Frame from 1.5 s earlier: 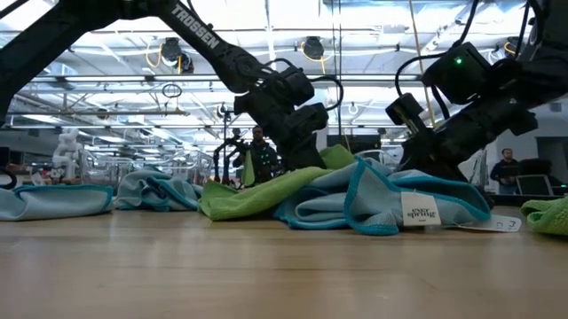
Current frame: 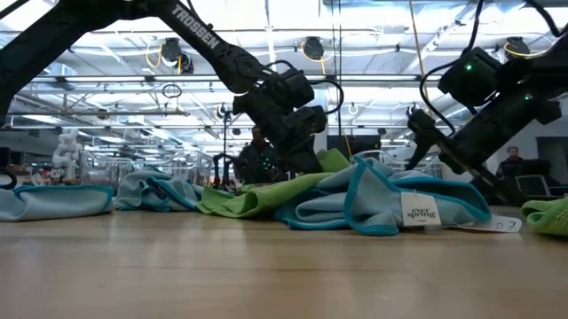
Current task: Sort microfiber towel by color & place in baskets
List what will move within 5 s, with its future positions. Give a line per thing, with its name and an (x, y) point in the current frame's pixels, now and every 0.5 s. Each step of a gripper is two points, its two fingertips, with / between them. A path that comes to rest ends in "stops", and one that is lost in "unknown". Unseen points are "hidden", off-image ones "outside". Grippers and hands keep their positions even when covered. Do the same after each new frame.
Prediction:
green microfiber towel: (280, 189) (280, 189) (280, 189) (297, 142) (275, 55) (289, 125) (293, 175) (285, 184) stops
robot's left gripper: (325, 179)/(325, 179) (327, 178)/(327, 178) (323, 176)/(323, 176) (317, 87)/(317, 87) outside (277, 54)/(277, 53) (282, 163)/(282, 163) (274, 177)/(275, 176) (267, 164)/(276, 159) (264, 146)/(272, 143) (292, 159)/(293, 156)
robot's right gripper: (402, 185)/(432, 212) (388, 201)/(408, 221) (398, 210)/(399, 210) (367, 107)/(367, 108) outside (357, 60)/(357, 60) (337, 133)/(337, 134) (326, 143)/(326, 144) stops

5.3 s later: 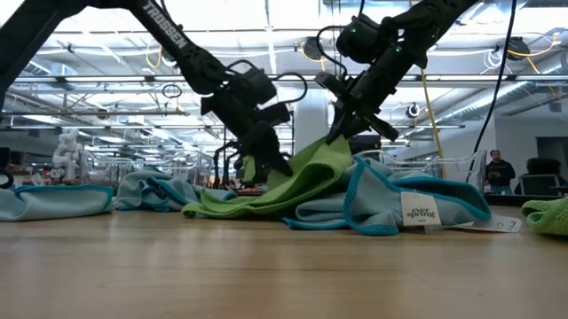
robot's left gripper: (293, 173)/(293, 172) (278, 185)/(279, 184) (268, 186)/(271, 185) (265, 150)/(274, 145) (203, 169)/(213, 158) (164, 195)/(192, 173) (181, 201)/(214, 181) (197, 194)/(228, 174) (202, 189)/(228, 171) (209, 207)/(236, 188) (211, 213)/(231, 200)
robot's right gripper: (327, 146)/(328, 146) (325, 144)/(334, 150) (332, 150)/(347, 159) (314, 123)/(329, 136) (323, 118)/(340, 133) (330, 117)/(348, 134) (366, 84)/(379, 109) (416, 70)/(419, 97) (451, 78)/(456, 104) (421, 82)/(428, 106) (408, 86)/(416, 109)

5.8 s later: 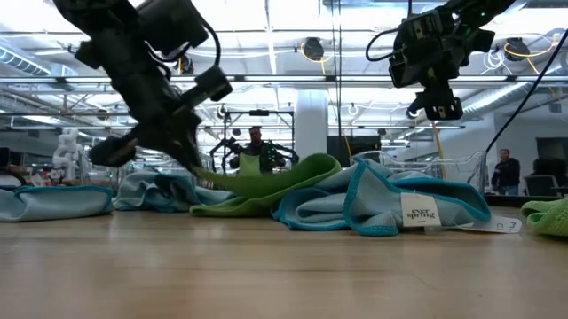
green microfiber towel: (271, 189) (261, 192) (259, 195) (259, 195) (259, 195) (259, 195) (259, 195) (258, 195) (256, 194) (262, 187) (277, 170)
robot's left gripper: (202, 177)/(203, 177) (182, 191)/(185, 190) (169, 192)/(195, 175) (217, 140)/(225, 127) (200, 171)/(210, 162) (204, 184)/(214, 178) (203, 184)/(213, 178) (203, 184)/(213, 178) (204, 184)/(214, 177) (203, 183)/(212, 177) (210, 168)/(218, 170)
robot's right gripper: (402, 86)/(410, 108) (398, 85)/(406, 107) (396, 88)/(406, 110) (378, 61)/(376, 87) (349, 110)/(329, 116) (312, 153)/(295, 144) (324, 168)/(305, 156) (318, 192)/(294, 172) (305, 189)/(291, 174) (292, 173)/(291, 172) (296, 124)/(296, 124)

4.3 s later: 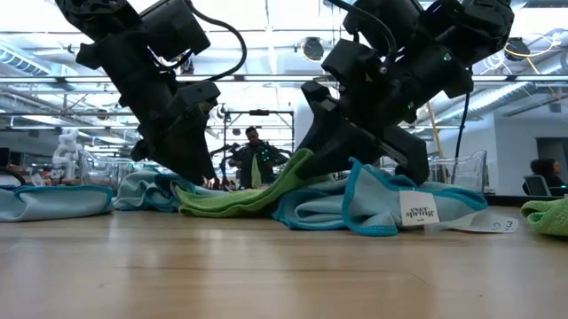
green microfiber towel: (256, 193) (271, 177) (280, 167) (279, 168) (282, 159) (284, 148) (280, 145) (275, 143) (275, 142) (280, 143) (279, 158)
robot's left gripper: (204, 184)/(214, 178) (211, 172)/(216, 168) (221, 173)/(230, 183) (223, 187)/(232, 193) (241, 164)/(242, 164) (249, 88)/(249, 88) (232, 38)/(232, 38) (238, 83)/(238, 83) (218, 101)/(218, 100) (220, 109)/(220, 109) (232, 134)/(232, 134)
robot's right gripper: (294, 177)/(289, 170) (294, 147)/(294, 146) (298, 123)/(298, 123) (301, 132)/(301, 132) (303, 135)/(303, 135) (314, 84)/(314, 84) (294, 43)/(294, 43) (302, 63)/(302, 63) (329, 93)/(329, 93) (348, 94)/(348, 94) (338, 130)/(338, 130)

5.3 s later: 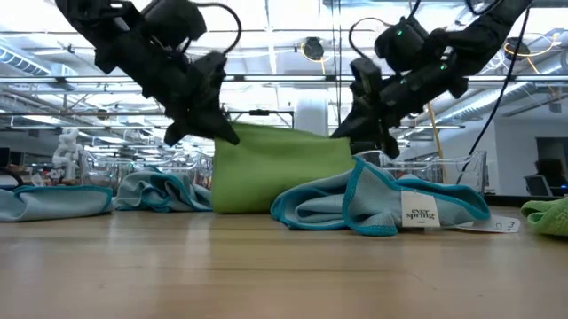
green microfiber towel: (278, 169) (275, 178) (273, 185) (269, 196) stops
robot's left gripper: (235, 146)/(235, 145) (235, 165)/(235, 164) (230, 167)/(232, 167) (225, 168)/(240, 159) (209, 149)/(223, 138) (190, 154)/(214, 132) (187, 156)/(211, 140) stops
robot's right gripper: (334, 148)/(334, 148) (330, 161)/(330, 161) (331, 162)/(334, 164) (331, 157)/(334, 163) (324, 147)/(332, 160) (298, 55)/(309, 75) (281, 81)/(293, 101) (281, 129)/(295, 146) (279, 146)/(294, 163) (274, 169)/(294, 189) (279, 189)/(300, 204)

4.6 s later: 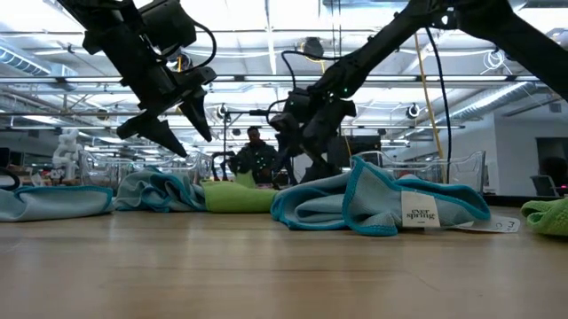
robot's left gripper: (188, 156)/(211, 141) (188, 156)/(209, 143) (186, 157)/(207, 145) (185, 158)/(207, 146) (186, 157)/(207, 145) (188, 157)/(207, 145) (189, 157)/(207, 145) (204, 142)/(222, 124) (251, 89)/(257, 79) (262, 165)/(263, 164) (287, 189)/(287, 189)
robot's right gripper: (275, 173)/(295, 192) (280, 189)/(300, 205) (285, 190)/(299, 203) (292, 206)/(293, 208) (295, 178)/(295, 178) (306, 164)/(306, 164) (317, 173)/(318, 174) (337, 159)/(347, 163) (355, 136)/(370, 146) (349, 171)/(378, 193) (337, 184)/(369, 210)

